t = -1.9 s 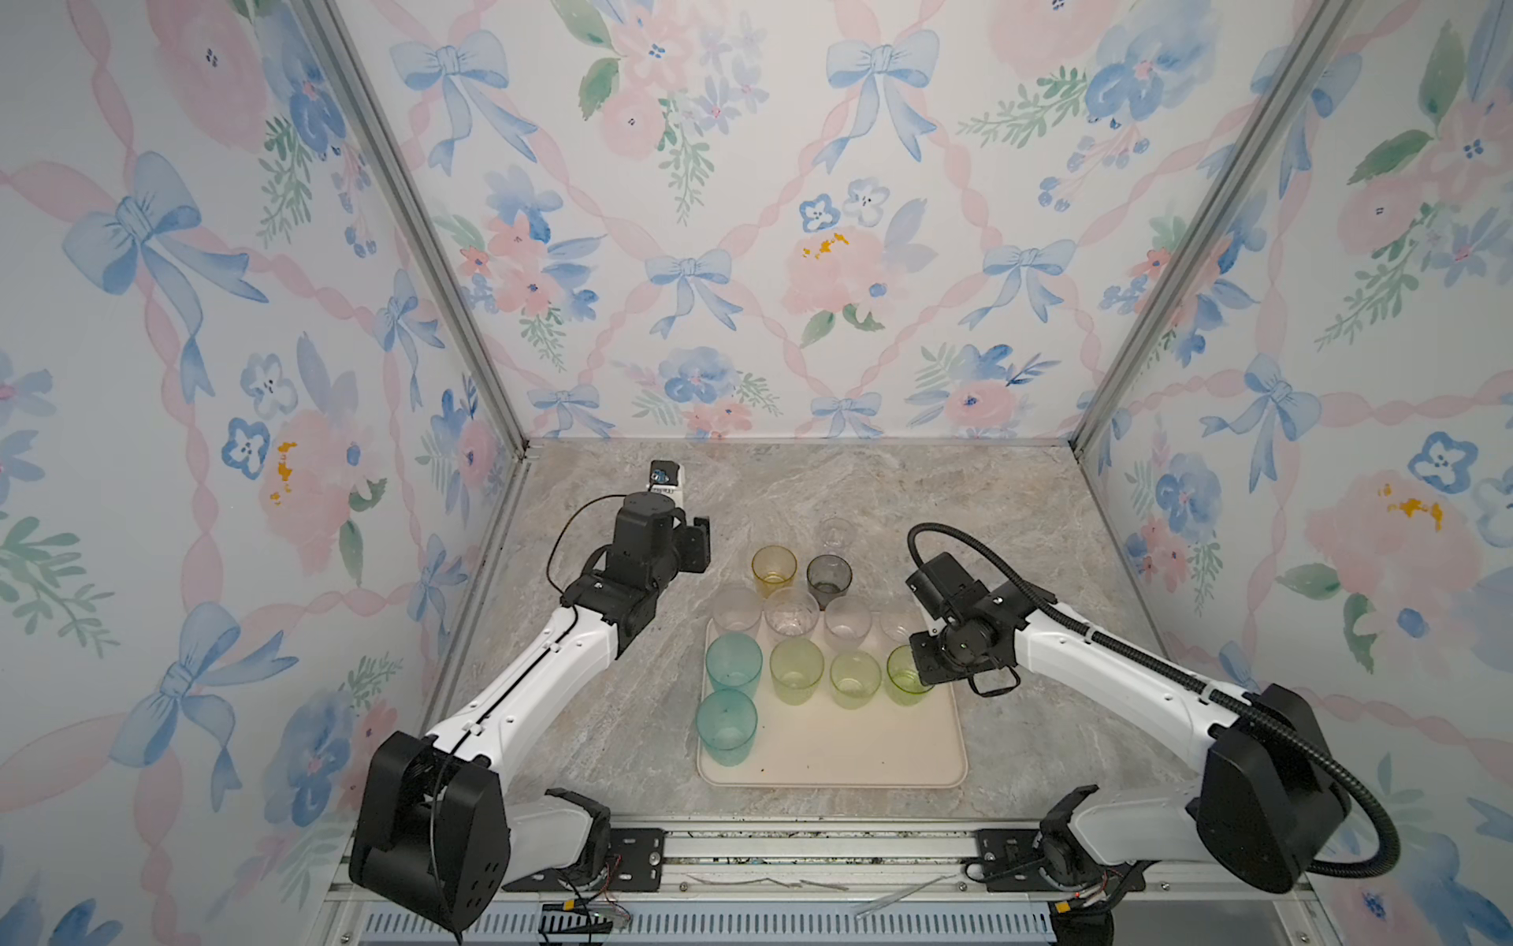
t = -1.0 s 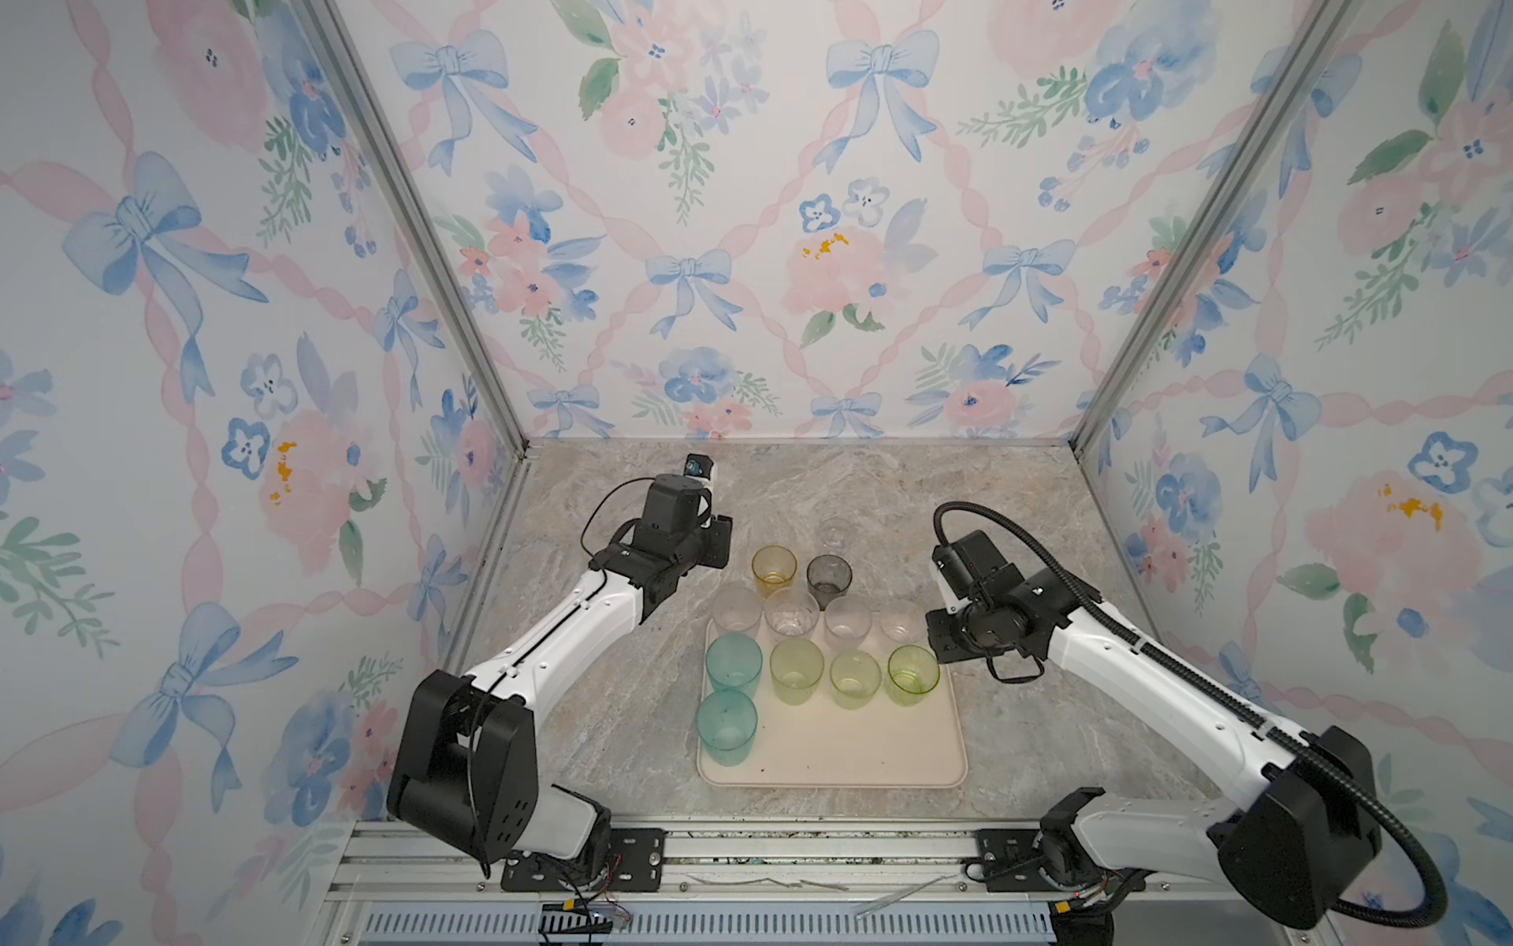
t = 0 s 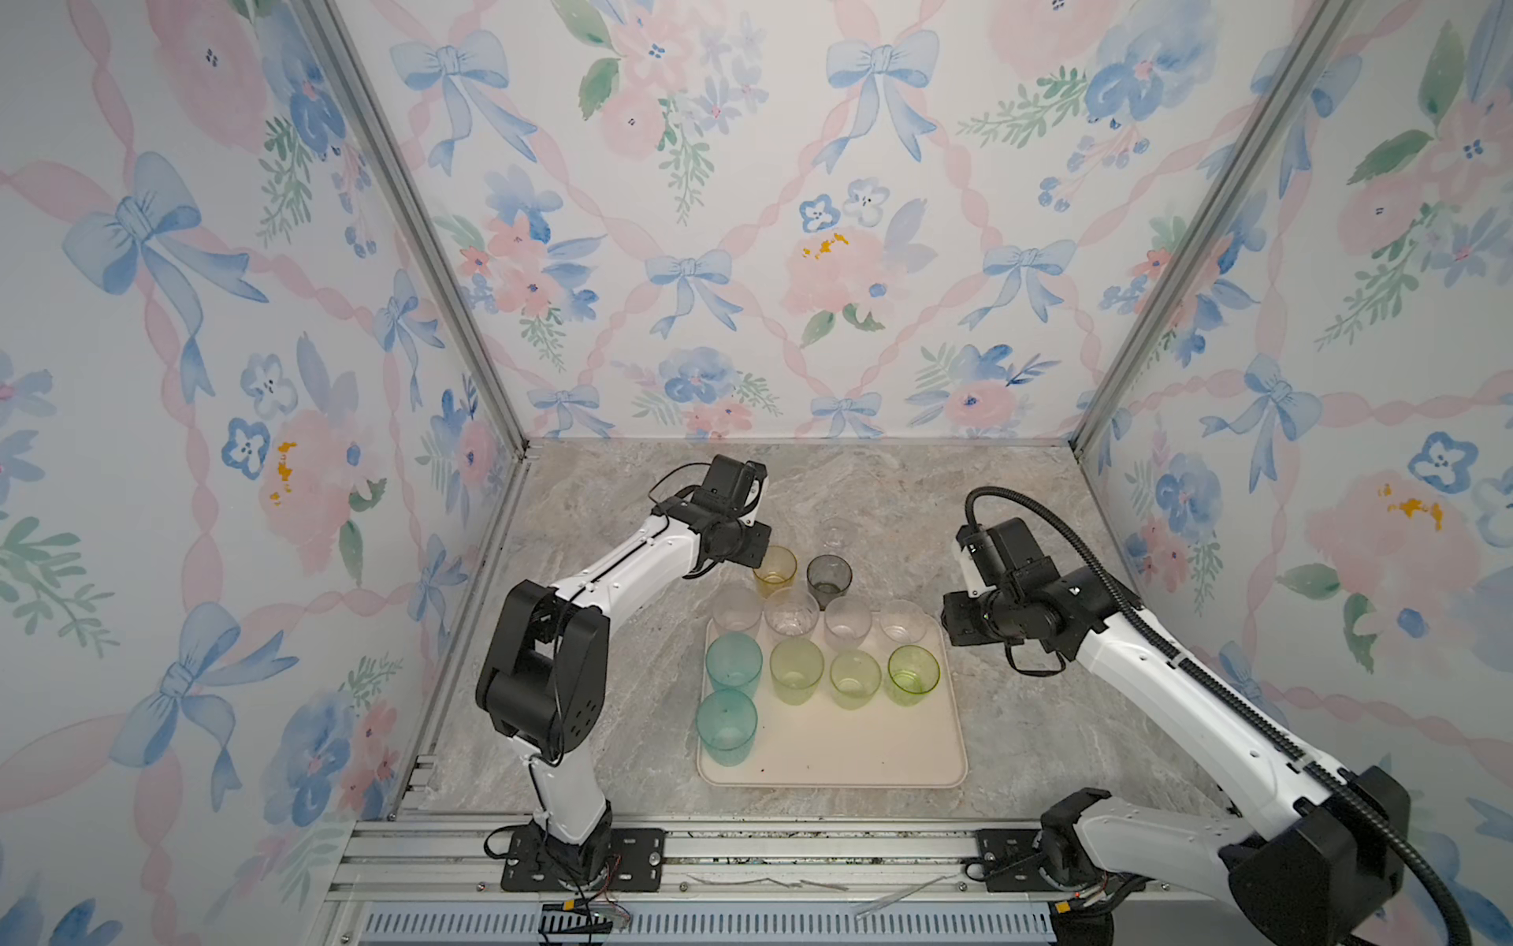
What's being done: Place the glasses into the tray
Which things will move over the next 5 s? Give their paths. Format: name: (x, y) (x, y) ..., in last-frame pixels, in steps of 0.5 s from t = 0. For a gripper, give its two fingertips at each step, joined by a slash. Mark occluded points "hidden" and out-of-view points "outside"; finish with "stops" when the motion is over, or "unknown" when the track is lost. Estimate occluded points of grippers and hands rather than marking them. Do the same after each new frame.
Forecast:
amber glass: (773, 570) (773, 570) (773, 570) (772, 556) (771, 542) (795, 607) (825, 692) (804, 743) (801, 733) stops
robot's left gripper: (744, 542)/(762, 547) (748, 552)/(760, 556) (750, 557)/(760, 560) (756, 560)/(758, 560) (752, 542)/(753, 543) (789, 541)/(790, 542) (814, 665)/(815, 666) (789, 720)/(790, 721) (786, 713)/(787, 714) (782, 706)/(788, 714) (789, 698)/(797, 707)

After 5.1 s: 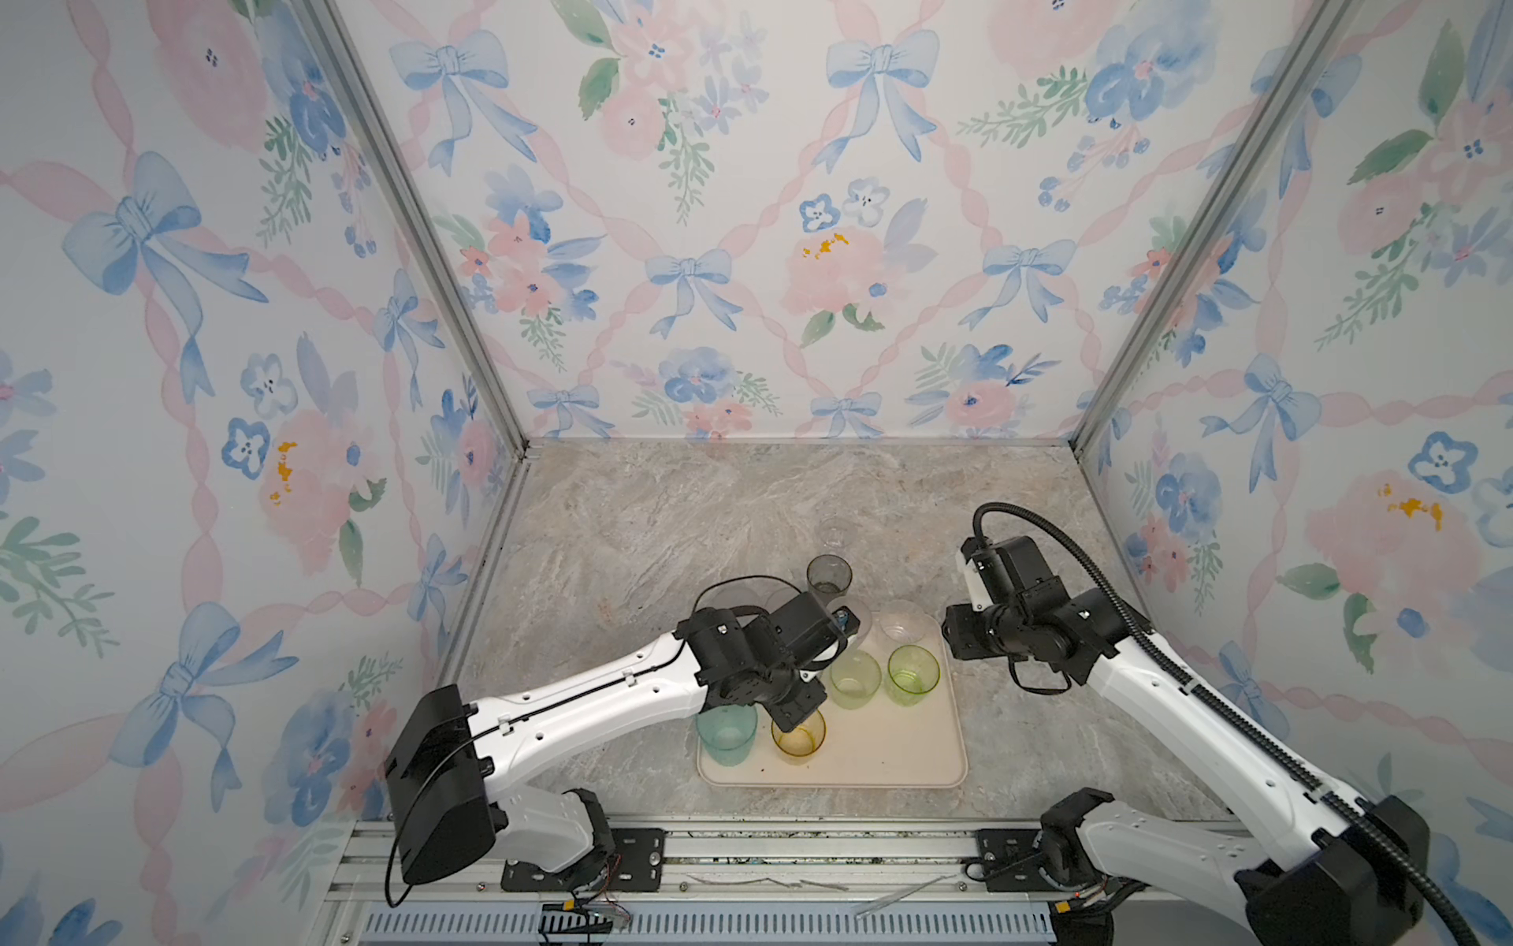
dark grey glass: (827, 579) (827, 579) (827, 579) (827, 579) (827, 579) (827, 579) (827, 579) (824, 574) (825, 540) (868, 641) (877, 726)
robot's left gripper: (797, 685)/(805, 695) (796, 561)/(808, 569) (796, 559)/(806, 566) (809, 556)/(818, 561) (813, 559)/(821, 564) (812, 558)/(820, 562) (814, 561)/(818, 563) (813, 559)/(814, 560) (809, 520)/(810, 521) (859, 616)/(860, 618) (871, 701)/(871, 703)

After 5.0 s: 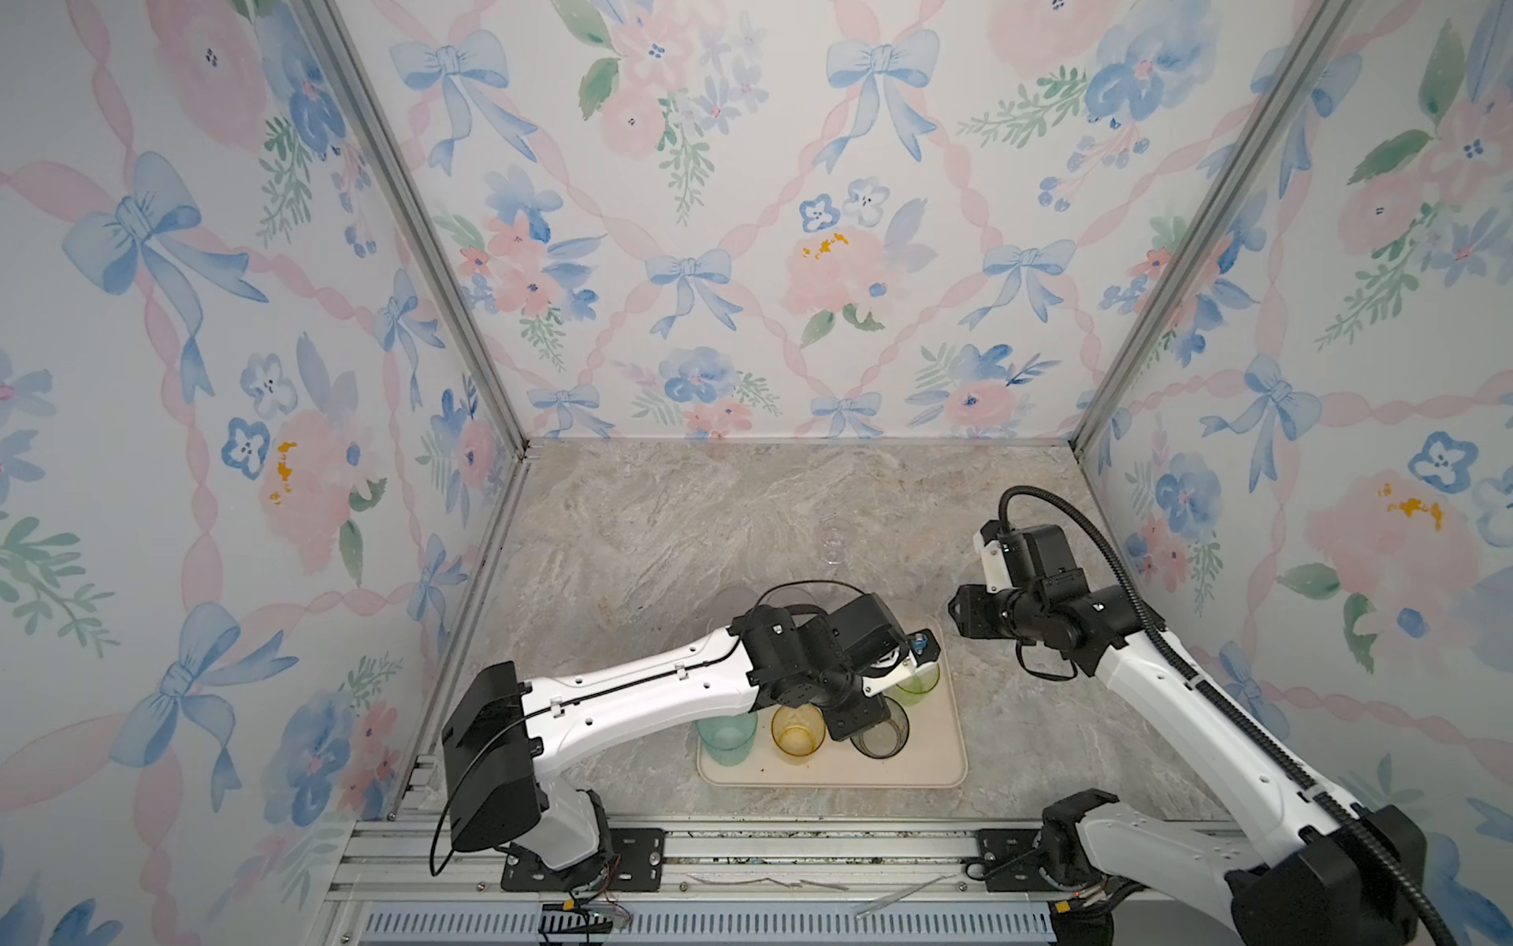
robot's left gripper: (871, 701)/(871, 703) (866, 717)/(866, 719) (861, 724)/(861, 725) (855, 714)/(860, 724) (862, 655)/(870, 668) (741, 530)/(754, 534) (692, 546)/(705, 547) stops
robot's right gripper: (951, 608)/(979, 608) (952, 612)/(981, 612) (952, 617)/(981, 617) (951, 618)/(980, 618) (947, 613)/(975, 613) (906, 552)/(930, 550) (857, 535)/(875, 533) (844, 527)/(858, 526) (842, 527)/(852, 526) (848, 530)/(849, 530) (861, 532)/(862, 532)

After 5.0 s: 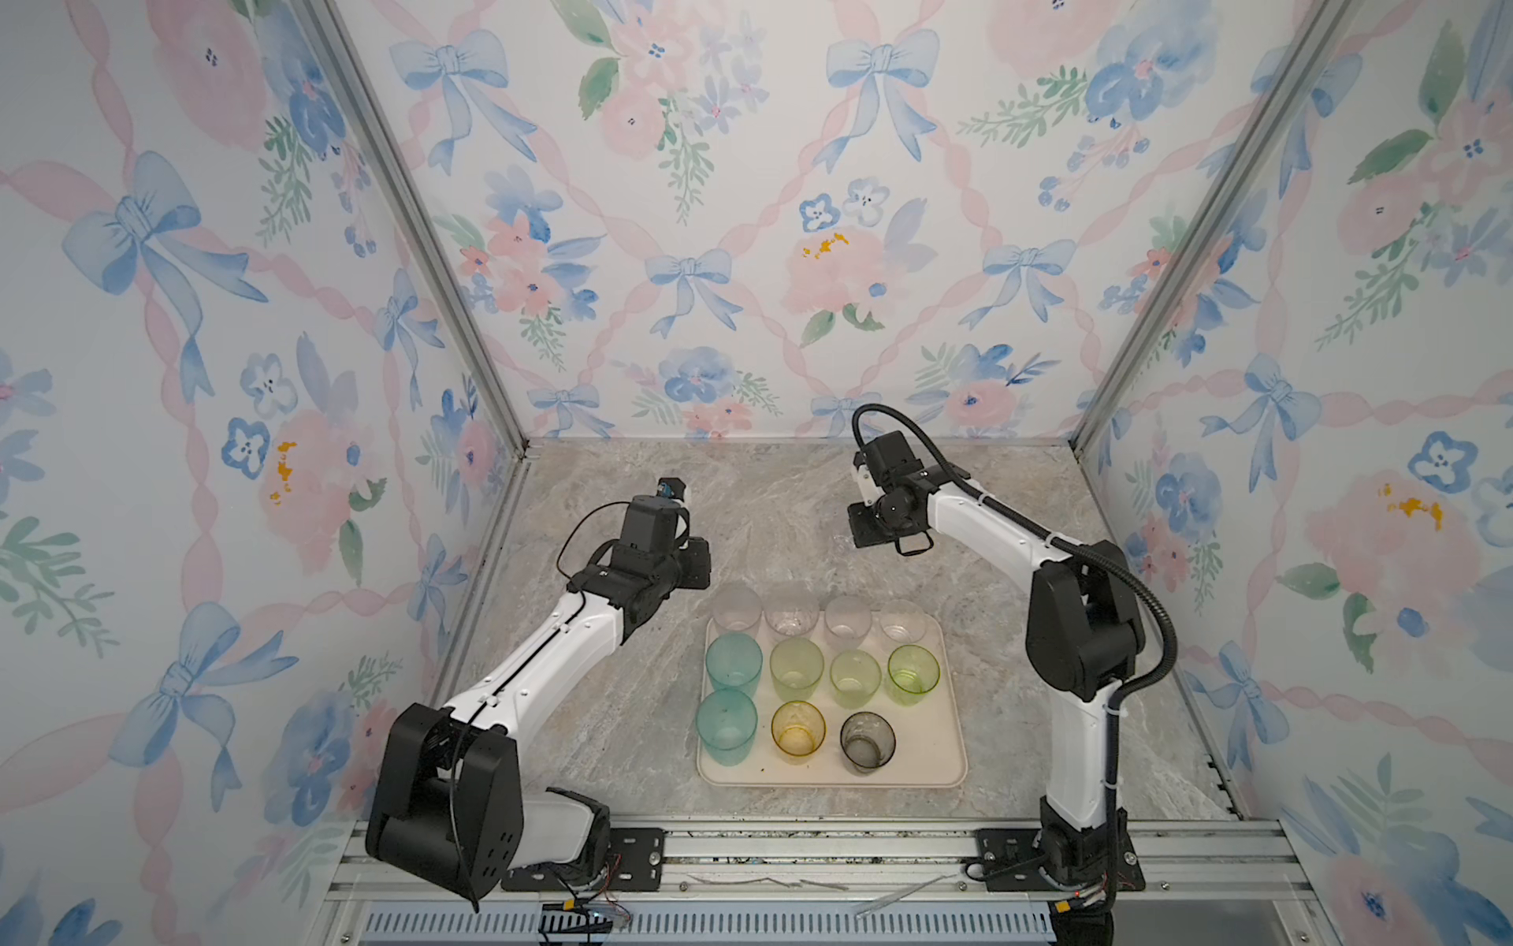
clear glass: (844, 542) (914, 542) (949, 667) (944, 718) (937, 727) stops
robot's left gripper: (692, 551)/(703, 551) (685, 558)/(696, 557) (669, 553)/(681, 553) (668, 552)/(680, 552) (667, 552)/(680, 552) (666, 553)/(679, 552) (665, 553)/(678, 552) (660, 557)/(673, 556) (642, 559)/(657, 557) (605, 574)/(650, 572) (592, 581)/(651, 580)
robot's right gripper: (860, 532)/(862, 532) (938, 516)/(940, 516) (974, 662)/(976, 661) (960, 716)/(962, 715) (949, 724)/(952, 723) (947, 731)/(949, 730) (935, 732)/(959, 727) (931, 672)/(969, 666) (983, 595)/(1031, 597) (996, 565)/(1047, 570) (997, 556)/(1046, 562)

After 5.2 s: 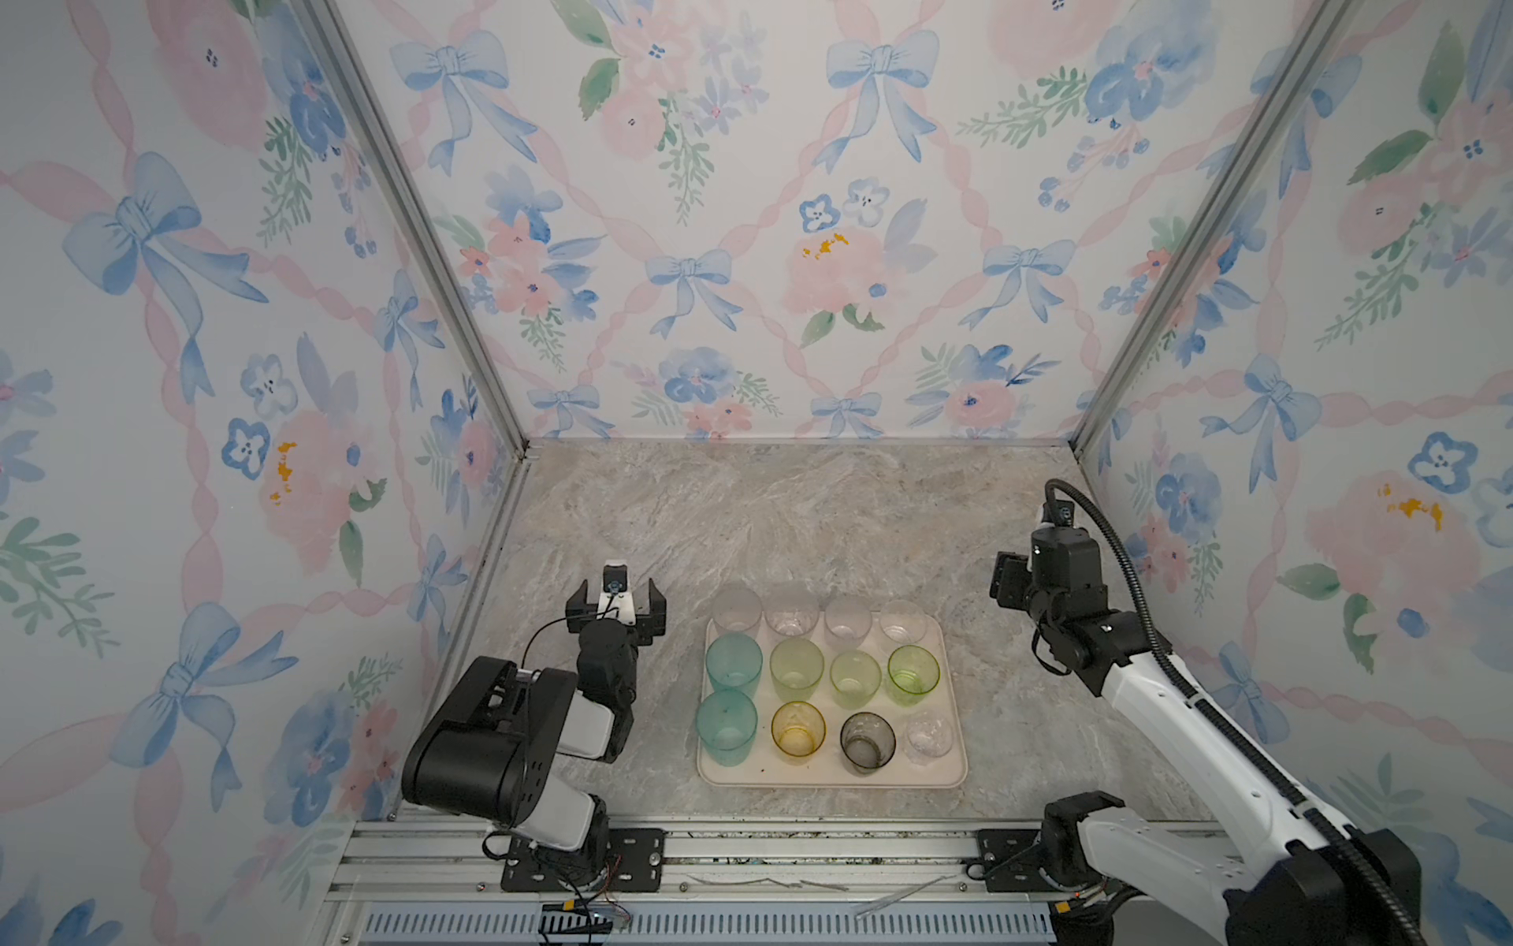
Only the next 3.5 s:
robot's right gripper: (1004, 560)/(1053, 567) (996, 565)/(1044, 570) (989, 571)/(1034, 575) (981, 566)/(1024, 568) stops

